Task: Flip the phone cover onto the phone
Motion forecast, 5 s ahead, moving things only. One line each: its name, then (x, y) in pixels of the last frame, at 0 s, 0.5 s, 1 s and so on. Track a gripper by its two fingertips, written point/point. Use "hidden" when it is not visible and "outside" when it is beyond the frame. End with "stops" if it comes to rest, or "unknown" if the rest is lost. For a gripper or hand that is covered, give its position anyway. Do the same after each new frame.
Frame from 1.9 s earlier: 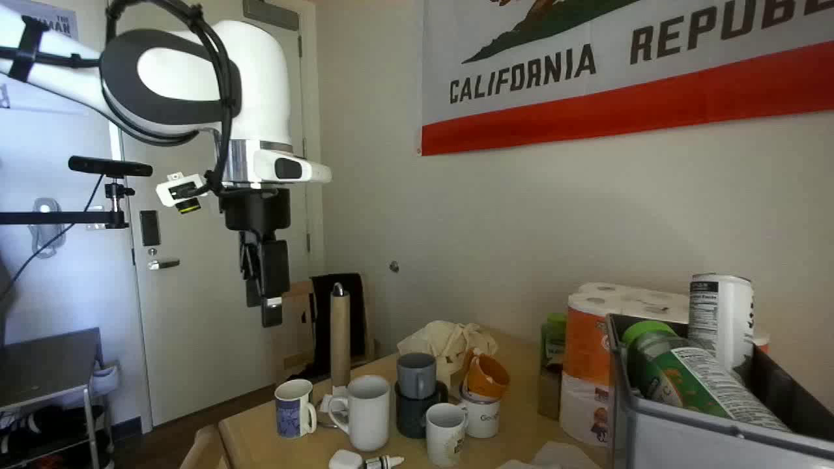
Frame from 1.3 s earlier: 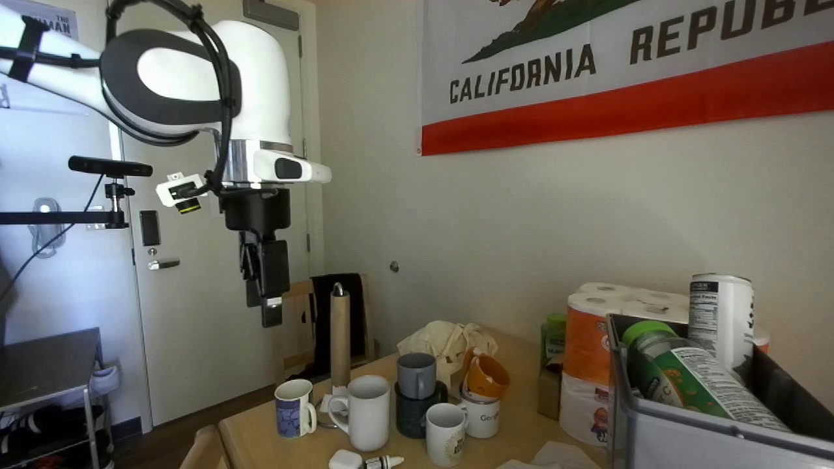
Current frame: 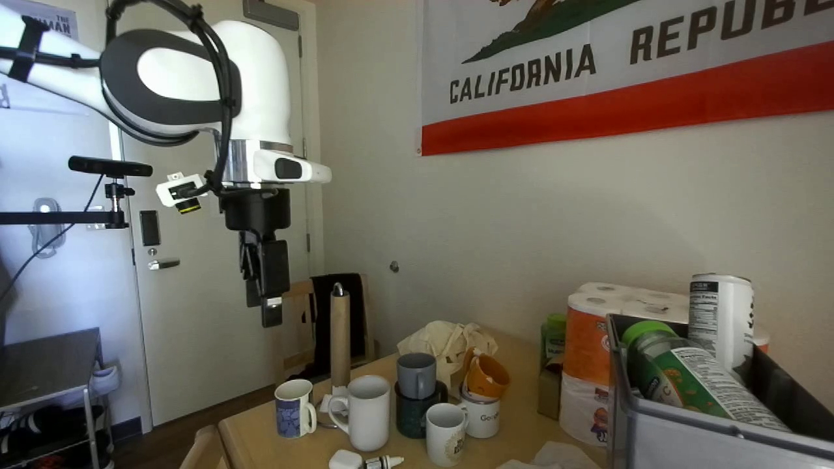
gripper: (275, 323)/(258, 305) (288, 371)/(274, 342) (287, 451)/(283, 405) outside/(286, 438) outside/(283, 446) outside/(262, 468) outside outside outside outside outside

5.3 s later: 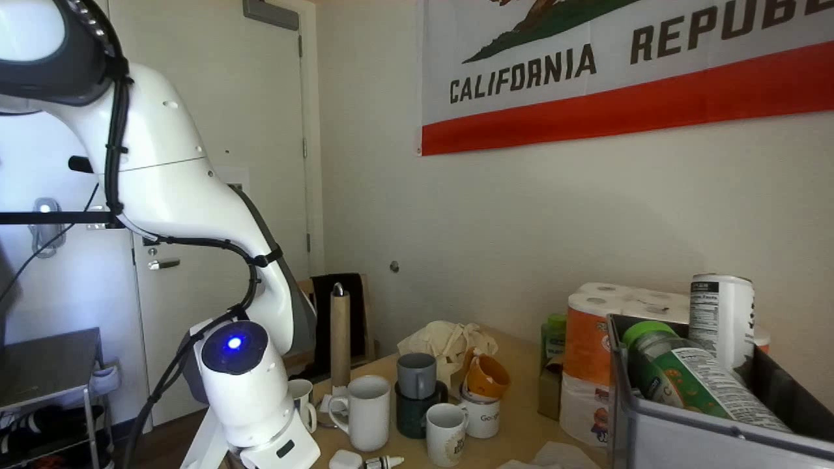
gripper: outside outside/(307, 465) outside outside outside outside outside/(291, 465) outside/(296, 455) outside/(304, 448) outside/(312, 439) outside/(324, 438)

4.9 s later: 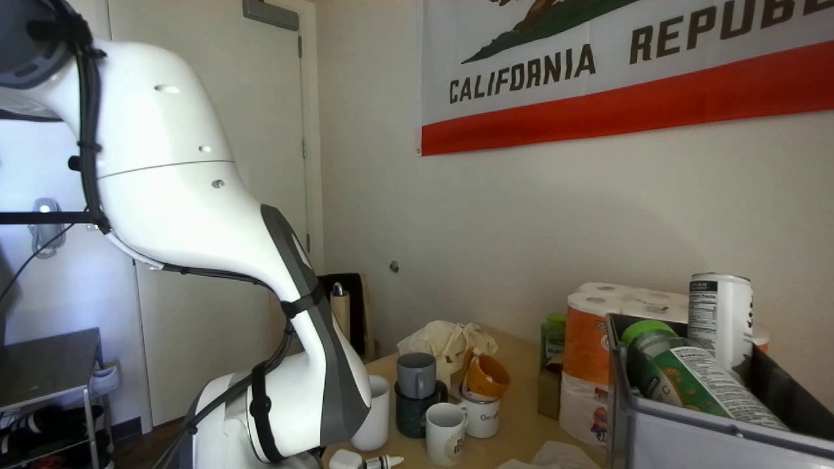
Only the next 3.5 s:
gripper: outside/(323, 438) outside/(338, 436) outside/(350, 443) outside/(339, 445) outside/(329, 427) outside/(324, 438) outside/(345, 435) (346, 435)/(339, 400)

